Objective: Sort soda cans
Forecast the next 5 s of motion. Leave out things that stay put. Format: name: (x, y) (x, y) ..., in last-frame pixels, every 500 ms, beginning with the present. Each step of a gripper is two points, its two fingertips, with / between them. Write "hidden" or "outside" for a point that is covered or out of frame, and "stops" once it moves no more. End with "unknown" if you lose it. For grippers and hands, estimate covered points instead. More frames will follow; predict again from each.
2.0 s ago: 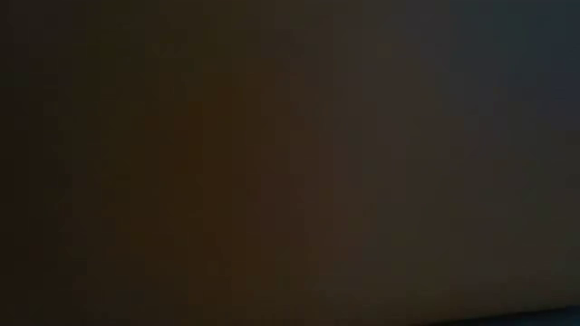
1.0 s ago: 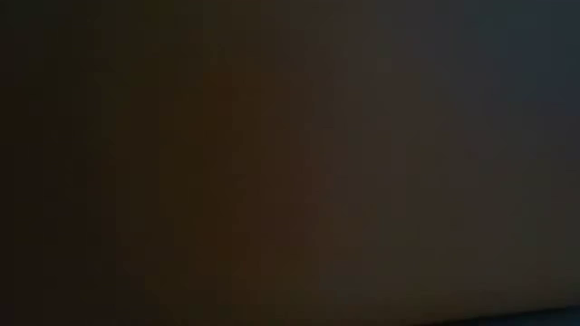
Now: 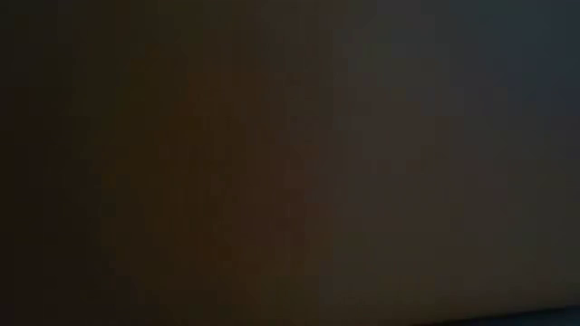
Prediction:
orange plastic bin: (290, 145) (290, 145) (290, 145) (290, 145) (290, 145) (290, 145) (290, 145) (290, 145) (290, 145) (404, 135) (482, 129)

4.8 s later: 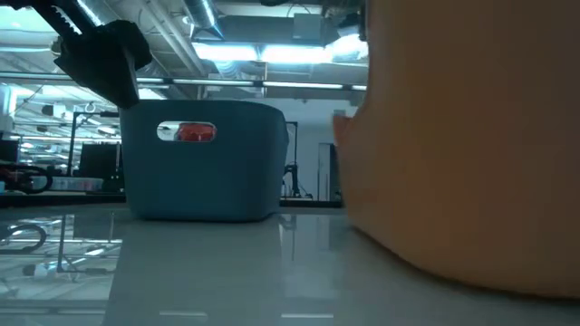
orange plastic bin: (489, 127) (470, 131) (451, 136) stops
left gripper: (125, 109)/(138, 103) (129, 111)/(142, 105) (133, 114)/(146, 107) (134, 114)/(147, 108) (134, 114)/(147, 108) (137, 115)/(150, 109) (141, 116)/(153, 110) (143, 117)/(155, 110) (145, 116)/(157, 110) (147, 99)/(158, 92) (139, 52)/(149, 46)

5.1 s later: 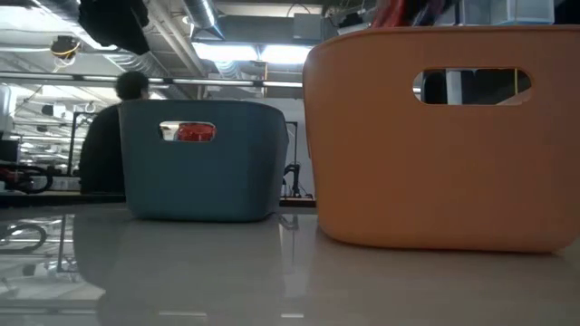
left gripper: (140, 55)/(150, 50) (143, 67)/(152, 62) (140, 71)/(147, 68) (43, 83)/(50, 82) (0, 110)/(3, 109) (0, 128)/(1, 126) (0, 145)/(0, 142) (0, 145)/(0, 143) (0, 149)/(2, 148) (0, 150)/(3, 149) (16, 124)/(26, 125)
right gripper: (379, 22)/(422, 38) (399, 122)/(440, 129) (390, 131)/(446, 136) (385, 77)/(424, 80) (388, 72)/(415, 74) (388, 71)/(410, 73) stops

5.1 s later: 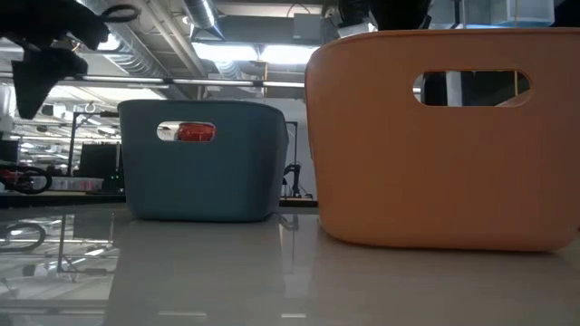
red and black soda can: hidden hidden hidden hidden (36, 60) (157, 23) (278, 17) (335, 16) (343, 55) hidden hidden
left gripper: (20, 118)/(32, 119) outside outside outside (2, 56)/(60, 40) (130, 26)/(168, 2) (254, 19)/(283, 0) (311, 14)/(344, 0) (314, 58)/(355, 41) (327, 144)/(376, 130) (322, 130)/(375, 116)
right gripper: (391, 71)/(408, 72) (388, 71)/(405, 72) (385, 71)/(401, 72) (386, 69)/(402, 71) (403, 56)/(417, 58) (430, 53)/(442, 54) outside outside outside outside outside

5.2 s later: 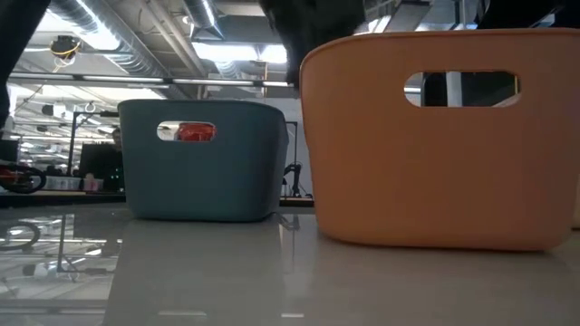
shiny red soda can: hidden hidden hidden hidden hidden hidden hidden (208, 7) (319, 3) (331, 11) (372, 43)
left gripper: (317, 113)/(372, 100) outside outside outside outside outside outside outside outside outside (339, 35)/(389, 20)

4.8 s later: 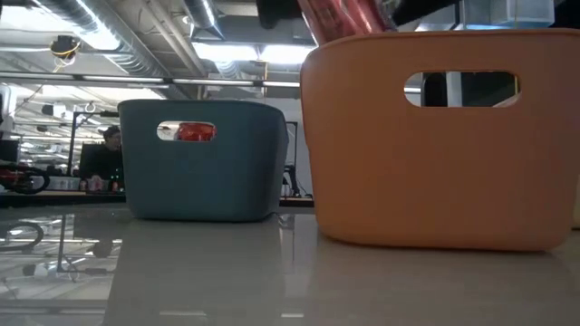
shiny red soda can: (350, 22) (406, 76) (430, 127) (440, 136) stops
left gripper: (317, 7)/(366, 0) (372, 77)/(424, 51) (399, 122)/(451, 103) (385, 125)/(458, 98) (263, 42)/(304, 4) outside outside outside outside outside outside

